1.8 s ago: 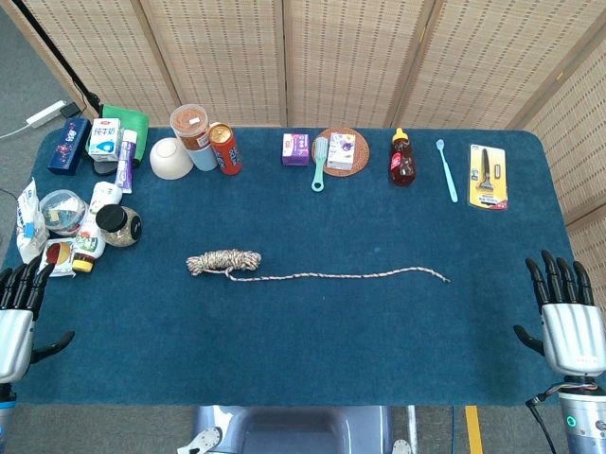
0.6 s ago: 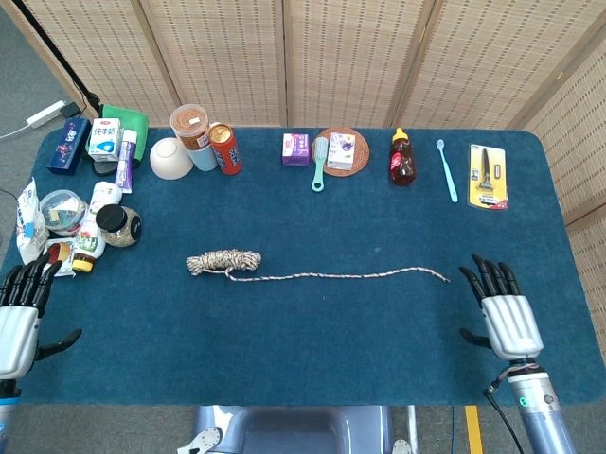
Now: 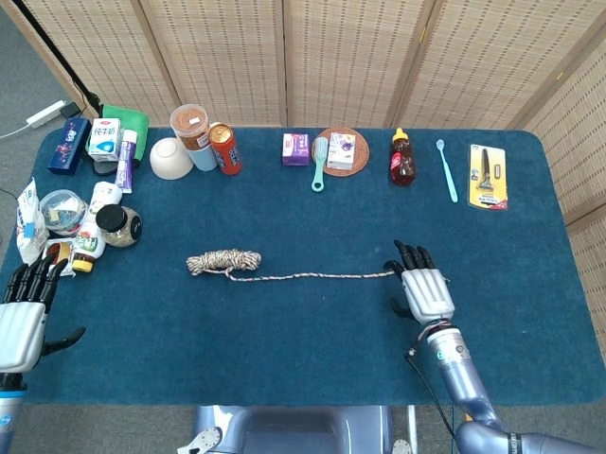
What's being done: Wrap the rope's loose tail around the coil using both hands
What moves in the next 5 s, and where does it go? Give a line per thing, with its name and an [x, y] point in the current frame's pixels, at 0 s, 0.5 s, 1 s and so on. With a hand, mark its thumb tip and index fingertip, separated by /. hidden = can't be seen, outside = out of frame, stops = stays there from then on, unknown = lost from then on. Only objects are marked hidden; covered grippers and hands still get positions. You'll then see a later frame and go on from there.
left robot hand: [84, 328]/[66, 260] [84, 327]/[66, 258] [84, 327]/[66, 258] [84, 326]/[66, 257] [85, 327]/[67, 258] [85, 327]/[68, 259] [85, 327]/[68, 259] [85, 328]/[68, 259] [85, 328]/[69, 259] [87, 325]/[72, 256] [115, 310]/[108, 242]
right robot hand: [392, 300]/[384, 266] [359, 296]/[351, 265] [360, 289]/[355, 260] [362, 283]/[358, 257] [361, 282]/[358, 260] [362, 280]/[361, 264] [364, 279]/[362, 267] [365, 278]/[364, 269] [366, 277]/[365, 271] [366, 276]/[365, 270] [367, 270]/[366, 265]

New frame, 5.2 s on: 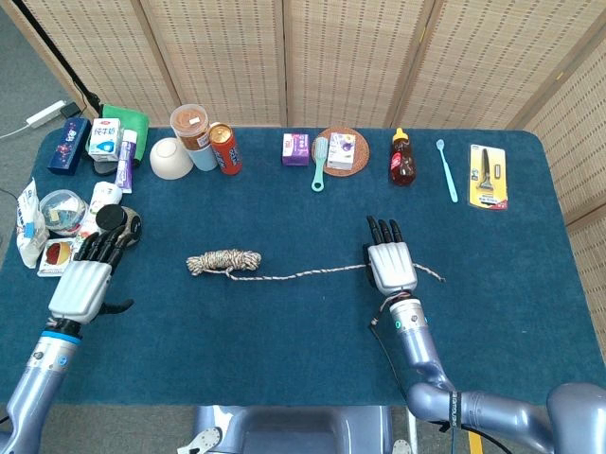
speckled rope coil with tail: [259, 265] [259, 263] [259, 262] [260, 263] [261, 264] [262, 264] [267, 263] [271, 262] [271, 261] [273, 264] [276, 266]
left robot hand: [133, 302]/[131, 235] [178, 285]/[190, 223] [198, 285]/[213, 226] [210, 283]/[225, 232] [215, 278]/[228, 246] [220, 272]/[231, 245] [228, 270]/[246, 242] [237, 273]/[257, 244] [242, 278]/[263, 251] [246, 285]/[267, 259] [245, 291]/[267, 269]
right robot hand: [368, 268]/[366, 262] [378, 263]/[376, 257] [381, 261]/[379, 255] [383, 260]/[381, 255] [383, 261]/[381, 255] [381, 262]/[379, 256] [362, 261]/[361, 256] [340, 241]/[338, 236] [320, 212]/[319, 207] [313, 196]/[312, 190] [335, 174]/[335, 168]

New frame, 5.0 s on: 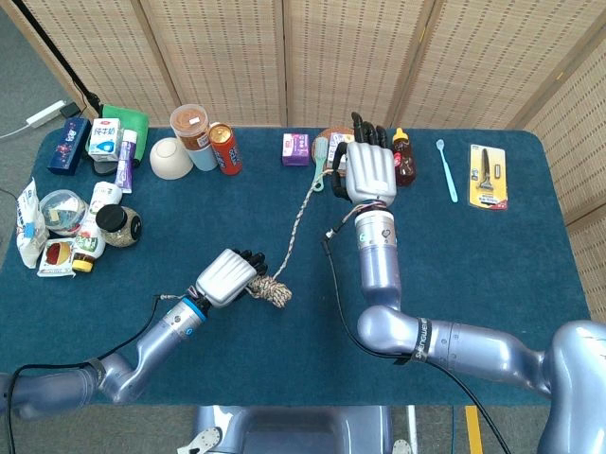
speckled rope coil with tail: [276, 266] [280, 271] [284, 273] [288, 272] [290, 265] [284, 250] [287, 242] [288, 244] [286, 250] [288, 253] [291, 258]
left robot hand: [245, 291]/[267, 269] [245, 295]/[268, 272] [251, 291]/[271, 268] [258, 285]/[276, 262] [261, 275]/[276, 253] [260, 256]/[271, 233] [264, 245]/[273, 220] [267, 243]/[275, 219] [270, 247]/[277, 224] [274, 250]/[281, 227] [277, 255]/[285, 234]
right robot hand: [335, 174]/[335, 168] [355, 179]/[355, 173] [361, 202]/[361, 196] [361, 229]/[361, 223] [350, 258]/[349, 253] [343, 276]/[342, 270] [340, 297]/[339, 291] [330, 325]/[329, 319] [305, 342]/[303, 336] [289, 349]/[287, 342] [274, 334]/[272, 328]

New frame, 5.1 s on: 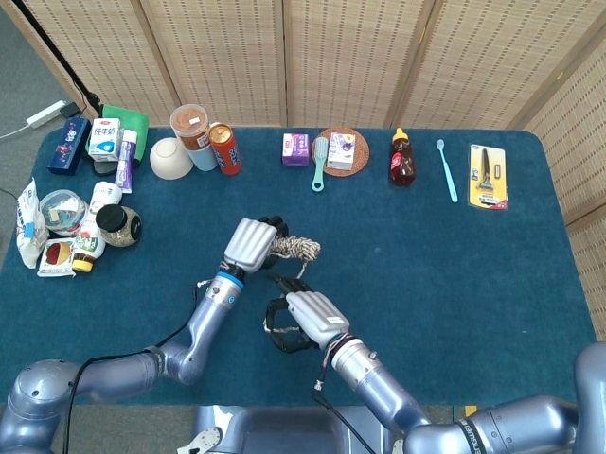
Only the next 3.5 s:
speckled rope coil with tail: [292, 259] [292, 264] [291, 263] [295, 265] [299, 260] [302, 253] [306, 249] [305, 244]
left robot hand: [277, 256]/[286, 236] [276, 265]/[289, 245] [273, 271]/[287, 253] [272, 275]/[289, 257] [272, 271]/[288, 252] [278, 264]/[291, 241] [285, 257]/[297, 235] [283, 253]/[295, 231]
right robot hand: [271, 331]/[269, 324] [264, 287]/[263, 281] [280, 231]/[281, 224] [316, 208]/[317, 202] [345, 207]/[347, 201] [345, 232]/[347, 226] [342, 255]/[343, 248] [352, 258]/[358, 213]

